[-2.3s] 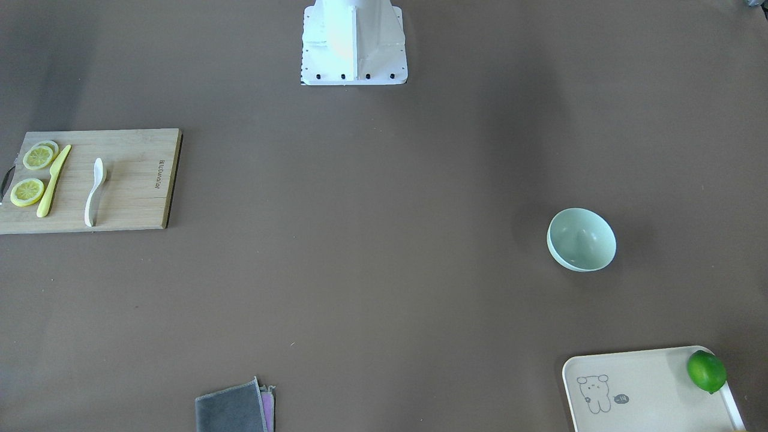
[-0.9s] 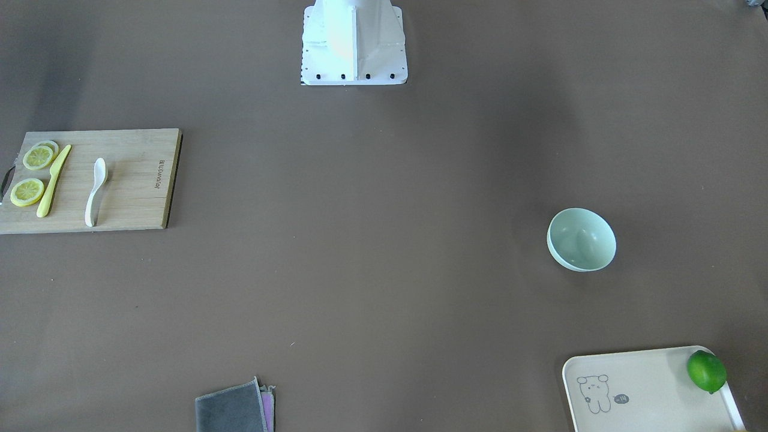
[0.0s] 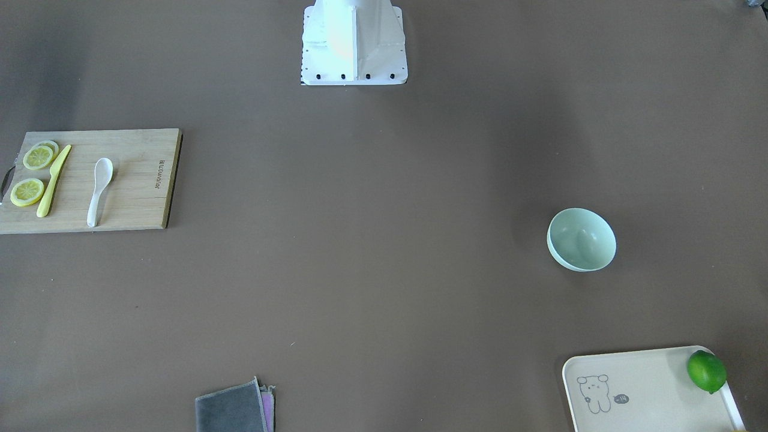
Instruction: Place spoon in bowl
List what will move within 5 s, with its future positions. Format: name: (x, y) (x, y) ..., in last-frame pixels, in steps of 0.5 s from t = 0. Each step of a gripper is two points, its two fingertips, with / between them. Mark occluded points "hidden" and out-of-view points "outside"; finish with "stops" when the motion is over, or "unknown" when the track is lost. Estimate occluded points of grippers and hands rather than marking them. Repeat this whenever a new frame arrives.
pale green bowl: (582, 240) (582, 240) (582, 240) (582, 240) (582, 240) (582, 240) (541, 233) (473, 220) (406, 207) (354, 192) (357, 196)
robot's left gripper: outside (763, 201)/(714, 182) (694, 236)/(651, 219) (661, 242)/(621, 225) (629, 252)/(590, 235) (612, 255)/(580, 241) (580, 253)/(578, 252) (528, 247)/(526, 246) (428, 222)/(426, 221) (383, 208)/(380, 207) (409, 211)/(377, 202)
robot's right gripper: outside outside (18, 182)/outside (31, 188)/outside (32, 188)/outside (33, 187)/outside (33, 187)/outside (33, 186)/outside (33, 186)/outside (34, 185)/outside (40, 183)/outside

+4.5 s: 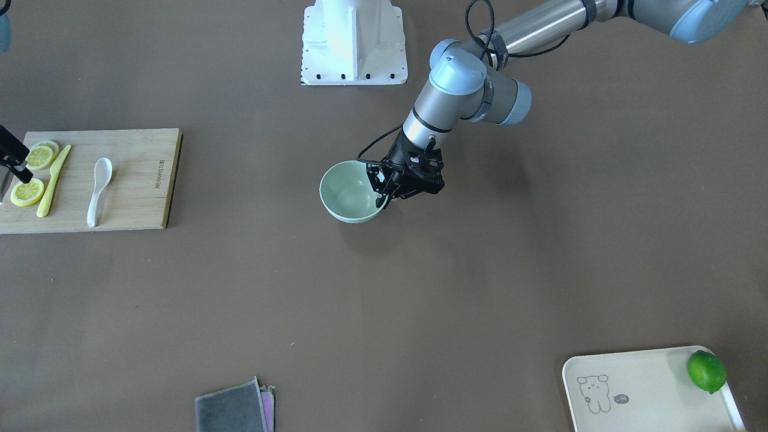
white spoon: (100, 190) (100, 190) (100, 190) (100, 190) (100, 190) (100, 190) (100, 190) (107, 188) (138, 182) (169, 176) (233, 187)
robot's left gripper: (383, 208)/(381, 207) (402, 211)/(373, 203) (521, 211)/(478, 198) (710, 205)/(662, 188) outside/(751, 189) stops
robot's right gripper: (34, 186)/outside (39, 184)/outside (49, 182)/(3, 190) (77, 189)/(31, 192) (97, 194)/(53, 194) (110, 205)/(72, 204) (111, 208)/(80, 207) (110, 210)/(93, 208) (115, 204)/(108, 204) (173, 195)/(166, 194) (271, 194)/(264, 191)

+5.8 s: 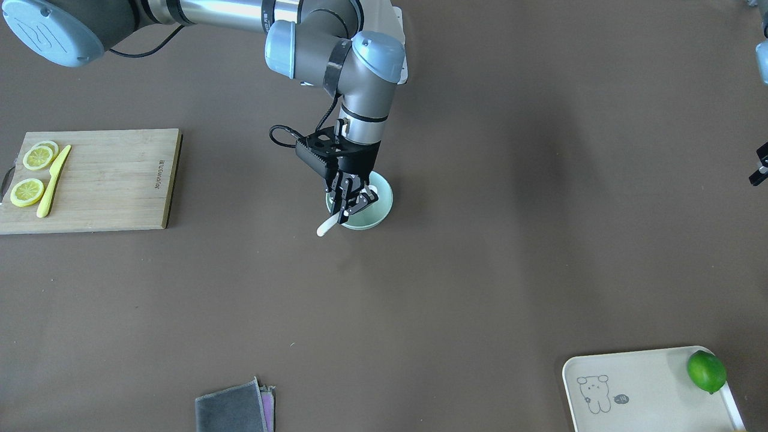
robot's left gripper: outside/(750, 183) outside/(749, 183) outside/(749, 181) outside/(749, 167) outside/(752, 144) outside outside outside outside outside outside
robot's right gripper: (342, 223)/(336, 217) (347, 214)/(318, 196) (274, 205)/(228, 193) (169, 208)/(114, 205) (35, 195)/outside outside outside outside outside outside outside

